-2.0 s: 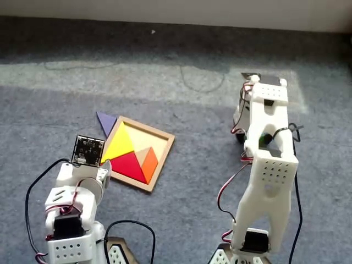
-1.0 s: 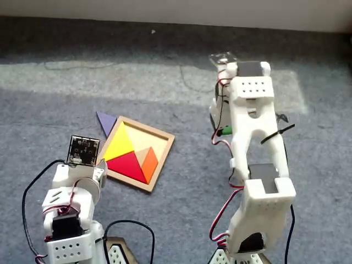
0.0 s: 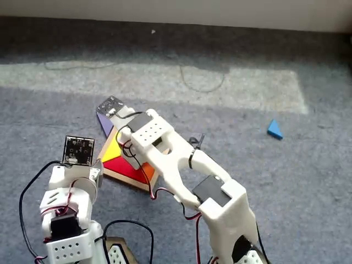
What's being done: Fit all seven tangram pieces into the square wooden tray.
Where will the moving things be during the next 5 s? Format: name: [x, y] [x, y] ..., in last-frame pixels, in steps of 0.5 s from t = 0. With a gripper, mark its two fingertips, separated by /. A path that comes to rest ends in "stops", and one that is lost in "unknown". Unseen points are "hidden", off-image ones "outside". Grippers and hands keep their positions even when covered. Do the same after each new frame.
green square piece: hidden hidden hidden hidden hidden hidden [139, 141] hidden [147, 149] stops
square wooden tray: [136, 153] [136, 153] [136, 153] [136, 153] [136, 153] [136, 153] [136, 153] [140, 160] stops
right gripper: [140, 163]/[156, 151] [141, 161]/[156, 150] [141, 158]/[157, 148] [142, 154]/[158, 144] [142, 151]/[159, 141] [140, 150]/[157, 140] [138, 148]/[155, 139] [142, 165]/[157, 154] [177, 157]/[194, 148] [230, 146]/[249, 141] [263, 139]/[283, 138]

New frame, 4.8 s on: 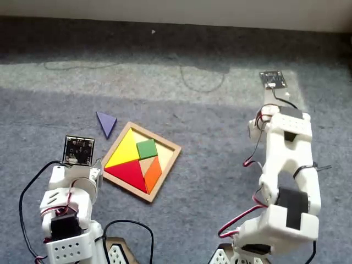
small blue triangle piece: hidden hidden hidden hidden [278, 129] [248, 119] hidden hidden hidden hidden [150, 136]
right gripper: [261, 141]/[281, 139] [266, 136]/[288, 136] [264, 137]/[287, 135] [266, 136]/[287, 134] [269, 130]/[286, 127] [238, 122]/[255, 116] [186, 133]/[200, 124] [155, 144]/[166, 134] [149, 150]/[159, 140] [147, 152]/[158, 142] [145, 141]/[158, 133]

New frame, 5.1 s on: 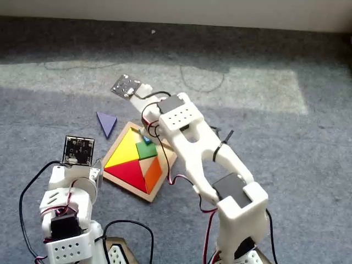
right gripper: [145, 139]/[158, 131] [150, 143]/[163, 134] [151, 140]/[165, 132] [152, 138]/[166, 130] [148, 143]/[161, 134] [145, 147]/[157, 136] [147, 142]/[159, 132] [149, 138]/[161, 128] [149, 141]/[161, 131] [149, 142]/[161, 132] [141, 145]/[153, 134]

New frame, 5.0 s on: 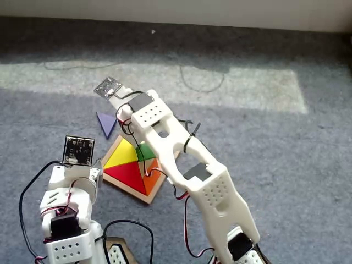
green square piece: [146, 151] [146, 151] [144, 156] [146, 155] [149, 156] stops
small blue triangle piece: hidden hidden hidden hidden hidden hidden [166, 139] [166, 139] [166, 136] [157, 140] [152, 142]
right gripper: [141, 145]/[153, 134] [141, 145]/[153, 134] [144, 146]/[157, 136] [149, 144]/[161, 134] [151, 143]/[164, 133] [153, 144]/[165, 134] [157, 141]/[170, 132] [159, 140]/[172, 132] [159, 138]/[172, 130] [150, 141]/[163, 133] [145, 145]/[158, 136]

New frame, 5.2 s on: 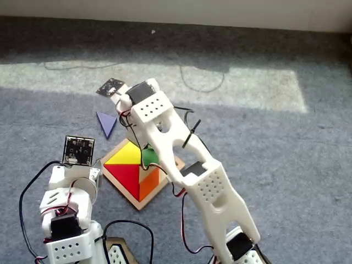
left gripper: [83, 180]/[98, 177] [83, 180]/[98, 177] [83, 180]/[98, 177] [83, 180]/[98, 177] [83, 180]/[98, 177] [83, 180]/[98, 177] [83, 180]/[98, 177] [83, 180]/[98, 177] [78, 174]/[94, 171] [75, 161]/[94, 160] [86, 133]/[115, 132]
right gripper: [144, 147]/[156, 137] [136, 153]/[149, 142] [139, 151]/[152, 141] [141, 148]/[155, 138] [143, 142]/[158, 132] [147, 132]/[162, 123] [178, 130]/[194, 123] [209, 136]/[225, 130] [226, 156]/[243, 152] [238, 170]/[254, 168] [240, 170]/[256, 169]

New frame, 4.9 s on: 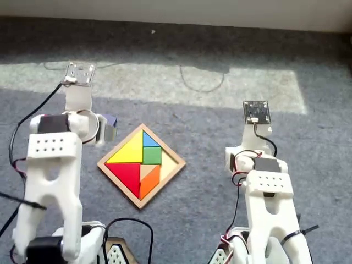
purple triangle piece: [107, 123] [107, 123] [106, 123] [103, 122] [101, 121] [101, 120] [98, 120] [98, 119] [103, 120] [108, 120] [108, 120]
left gripper: [85, 135]/[113, 135] [92, 123]/[123, 123] [97, 127]/[121, 125] [96, 127]/[115, 127] [93, 126]/[113, 125] [89, 123]/[117, 117] [89, 124]/[112, 119] [91, 122]/[111, 120] [98, 119]/[116, 122] [107, 114]/[126, 118] [101, 120]/[124, 122]

